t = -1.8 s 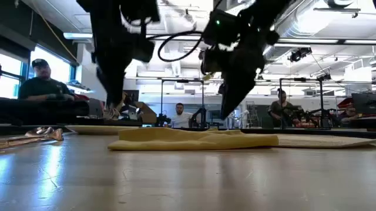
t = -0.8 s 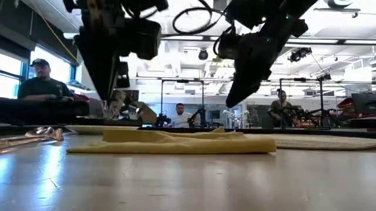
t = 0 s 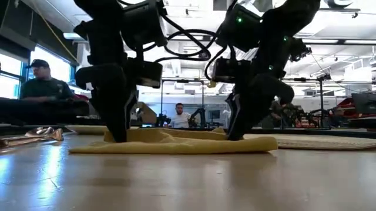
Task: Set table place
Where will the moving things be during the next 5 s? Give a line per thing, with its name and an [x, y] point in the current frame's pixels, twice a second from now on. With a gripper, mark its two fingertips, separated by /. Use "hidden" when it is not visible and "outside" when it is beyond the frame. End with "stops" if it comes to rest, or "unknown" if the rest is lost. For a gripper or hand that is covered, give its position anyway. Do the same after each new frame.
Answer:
yellow cloth napkin: [175, 142] [174, 140] [174, 138] [172, 113] [156, 118] [136, 132] [120, 140] [128, 137] [126, 136] [119, 136] [111, 137]
left gripper: [119, 143]/[125, 142] [117, 138]/[123, 137] [116, 133]/[120, 131] [124, 91]/[128, 88] [96, 100]/[102, 96] [107, 111]/[114, 107] [160, 104]/[165, 103] [154, 123]/[167, 124] [132, 128]/[149, 130] [100, 125]/[118, 126] [69, 121]/[86, 122]
right gripper: [228, 139]/[234, 141] [230, 136]/[235, 138] [232, 132]/[236, 135] [223, 97]/[227, 100] [237, 119]/[243, 123] [256, 117]/[262, 121] [264, 80]/[268, 81] [269, 63]/[273, 64] [269, 57]/[273, 58] [266, 58]/[270, 60] [264, 59]/[267, 61]

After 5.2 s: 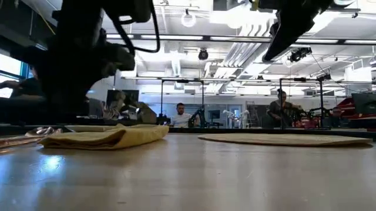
copper fork: [32, 138] [32, 138] [32, 138] [31, 138] [33, 126] [95, 125] [115, 134] [116, 135] stops
left gripper: [56, 120]/[73, 120] [48, 123]/[74, 124] [51, 128]/[78, 130] [52, 132]/[68, 133] [67, 125]/[73, 126] [117, 117]/[121, 117] [135, 129]/[139, 129] [139, 126]/[152, 125] [150, 115]/[158, 114] [146, 126]/[151, 125] [138, 128]/[142, 128]

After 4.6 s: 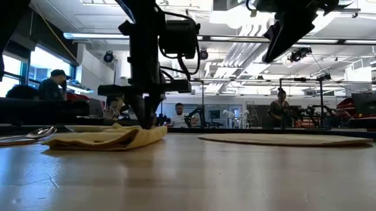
yellow cloth napkin: [108, 138] [104, 138] [100, 138] [87, 137] [79, 137] [79, 137] [78, 137] [76, 137] [78, 136] [83, 135] [89, 135]
round woven placemat: [284, 139] [284, 139] [284, 139] [284, 139] [282, 140] [268, 146] [250, 149] [233, 149] [223, 149] [223, 148] [227, 147]
copper fork: [117, 136] [117, 136] [117, 136] [88, 137] [68, 137] [68, 137] [67, 137] [66, 137] [69, 137] [76, 137] [84, 137]
left gripper: [145, 129]/[149, 129] [136, 127]/[141, 127] [128, 126]/[132, 126] [102, 127]/[110, 127] [102, 96]/[109, 96] [114, 46]/[118, 45] [117, 57]/[121, 56] [120, 108]/[124, 106] [123, 137]/[127, 135] [124, 133]/[129, 132] [126, 124]/[132, 123]
right gripper: [263, 61]/[267, 63] [267, 66]/[271, 68] [271, 72]/[275, 73] [280, 101]/[284, 102] [268, 132]/[273, 132] [242, 144]/[250, 145] [237, 146]/[245, 147] [245, 145]/[252, 146] [253, 144]/[259, 145] [262, 143]/[269, 144] [272, 140]/[279, 141]

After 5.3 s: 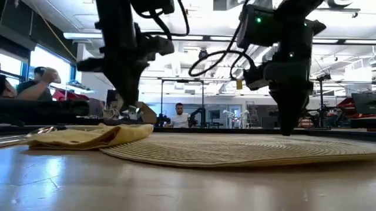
yellow patterned plate: [102, 130] [102, 130] [102, 130] [130, 130] [147, 131] [147, 131] [150, 131] [154, 131] [160, 128] [189, 113] [219, 116]
left gripper: [130, 107]/[135, 106] [123, 111]/[129, 110] [125, 124]/[130, 124] [151, 103]/[155, 102] [149, 100]/[153, 99] [120, 124]/[124, 124] [133, 128]/[138, 128] [142, 97]/[147, 97] [148, 68]/[152, 67] [144, 53]/[147, 52] [144, 52]/[147, 51]
right gripper: [283, 135]/[288, 136] [253, 80]/[257, 82] [239, 61]/[242, 63] [228, 73]/[231, 74] [208, 89]/[211, 91] [185, 108]/[193, 119] [186, 123]/[197, 128] [187, 126]/[196, 130] [191, 123]/[197, 127] [212, 89]/[216, 94] [235, 85]/[238, 90]

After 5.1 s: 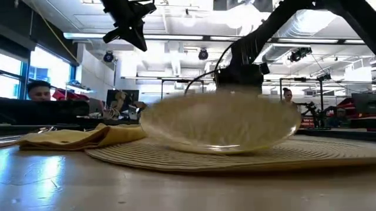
yellow cloth napkin: [86, 138] [84, 138] [84, 138] [79, 138] [77, 138] [77, 138] [74, 137] [66, 135] [69, 134] [68, 133] [66, 133]
round woven placemat: [236, 152] [235, 154] [235, 154] [229, 156] [230, 155] [230, 154] [220, 157] [188, 154] [172, 150] [156, 152] [150, 155]
yellow patterned plate: [221, 123] [266, 137] [264, 141] [260, 107] [260, 135] [260, 141] [248, 135] [190, 124] [175, 122] [163, 126] [162, 133]
copper fork: [79, 138] [76, 138] [76, 138] [67, 138] [67, 138] [68, 138] [59, 138] [52, 136] hidden hidden hidden
right gripper: [236, 95]/[240, 100] [243, 108]/[256, 108] [260, 131]/[264, 131] [258, 120]/[264, 122] [252, 122]/[267, 128] [259, 130]/[274, 134] [253, 122]/[265, 124] [212, 106]/[224, 111] [200, 101]/[209, 109] [194, 107]/[205, 115] [224, 122]/[232, 126]

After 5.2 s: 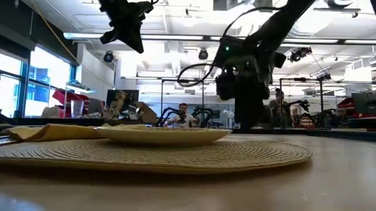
yellow cloth napkin: [66, 133] [80, 133] [95, 134] [109, 134] [107, 134] [115, 132] stops
round woven placemat: [150, 155] [175, 152] [200, 149] [224, 146] [227, 146] [230, 146] [221, 147] [218, 148] stops
yellow patterned plate: [163, 135] [178, 135] [193, 135] [209, 134] [210, 134] [210, 134] [206, 134] stops
copper fork: hidden hidden hidden [100, 135] [99, 136] [115, 133] [120, 132] stops
left gripper: [140, 53]/[143, 52] [128, 78]/[138, 78] [116, 103]/[132, 104] [104, 128]/[126, 130] [117, 137]/[124, 137] [136, 122]/[141, 123] [146, 115]/[153, 115] [74, 86]/[92, 89] [40, 96]/[58, 100] [21, 118]/[34, 120] [2, 139]/[11, 141]
right gripper: [243, 129]/[250, 130] [248, 124]/[254, 125] [252, 119]/[257, 120] [256, 114]/[260, 115] [259, 113]/[263, 114] [283, 123]/[288, 123] [302, 136]/[310, 137] [288, 119]/[293, 120] [276, 112]/[280, 113] [267, 109]/[271, 110] [257, 107]/[262, 107]

